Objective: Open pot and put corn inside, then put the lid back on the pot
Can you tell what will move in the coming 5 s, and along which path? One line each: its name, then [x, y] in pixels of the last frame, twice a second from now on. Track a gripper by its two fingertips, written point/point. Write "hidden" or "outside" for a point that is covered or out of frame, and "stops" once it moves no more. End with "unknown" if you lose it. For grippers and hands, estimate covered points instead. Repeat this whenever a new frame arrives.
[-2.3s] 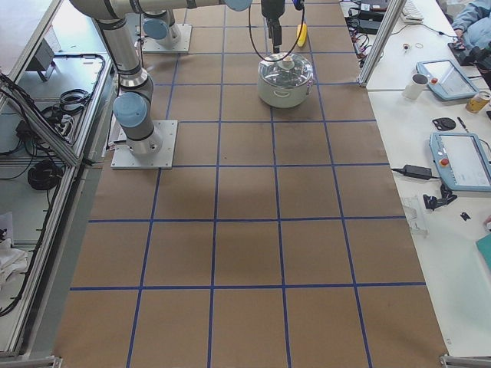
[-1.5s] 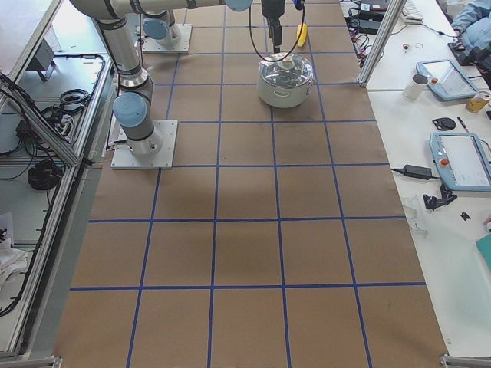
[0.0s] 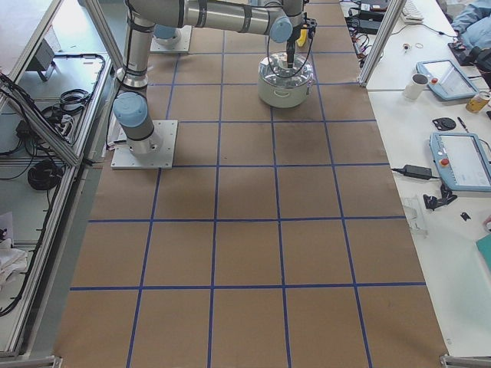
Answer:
glass pot lid: [285, 70] [285, 70] [286, 68] [288, 63] [288, 72] [288, 90] [287, 109] stops
robot's left gripper: [285, 11]/[301, 12] [289, 23]/[305, 23] [292, 32]/[307, 32] [296, 30]/[312, 29] [296, 32]/[311, 31] [295, 35]/[310, 35] [299, 39]/[306, 38] [303, 25]/[311, 24] [306, 20]/[312, 19] [297, 41]/[304, 40] [288, 57]/[295, 56]
robot's right gripper: [291, 55]/[290, 67] [291, 56]/[290, 68] [290, 59]/[289, 66] [291, 50]/[291, 57] [294, 58]/[297, 66] [293, 85]/[297, 94] [291, 95]/[295, 105] stops

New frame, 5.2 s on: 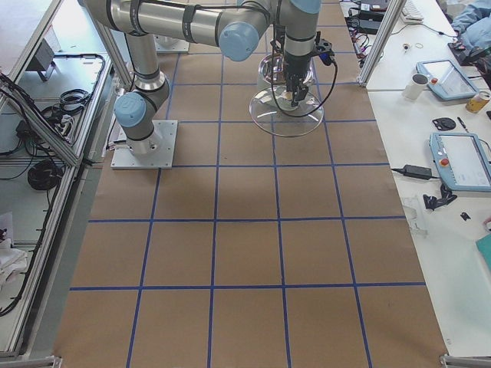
glass pot lid: [286, 111] [286, 111] [287, 107] [289, 99] [291, 92] [291, 83] [290, 72] [289, 62] [288, 61] [287, 64] [286, 65]
robot's left gripper: [286, 63]/[293, 62] [284, 73]/[291, 72] [281, 73]/[294, 72] [279, 64]/[298, 63] [289, 42]/[304, 43] [296, 13]/[305, 17] outside/[293, 3] outside outside outside outside
robot's right gripper: [290, 96]/[295, 106] [290, 96]/[295, 106] [290, 96]/[295, 106] [291, 93]/[295, 103] [295, 81]/[298, 90] [298, 60]/[299, 69] [295, 48]/[295, 56] [295, 49]/[294, 56] [294, 53]/[293, 61] stops

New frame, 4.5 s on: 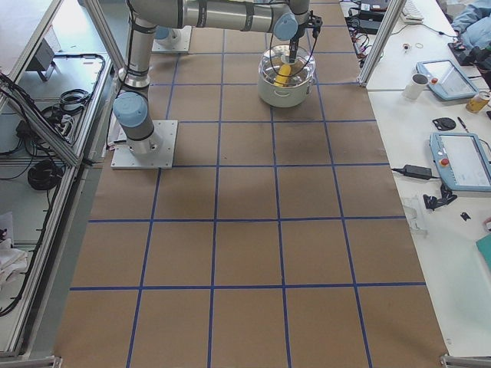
robot's left gripper: outside outside outside/[268, 0] outside outside/[269, 0] outside/[269, 1] outside/[269, 2] outside stops
robot's right gripper: [293, 54]/[292, 62] [291, 56]/[290, 63] [291, 56]/[289, 64] [290, 57]/[289, 64] [290, 57]/[289, 64] [291, 56]/[289, 65] [292, 50]/[290, 63] [286, 37]/[288, 52] [273, 39]/[279, 54] stops

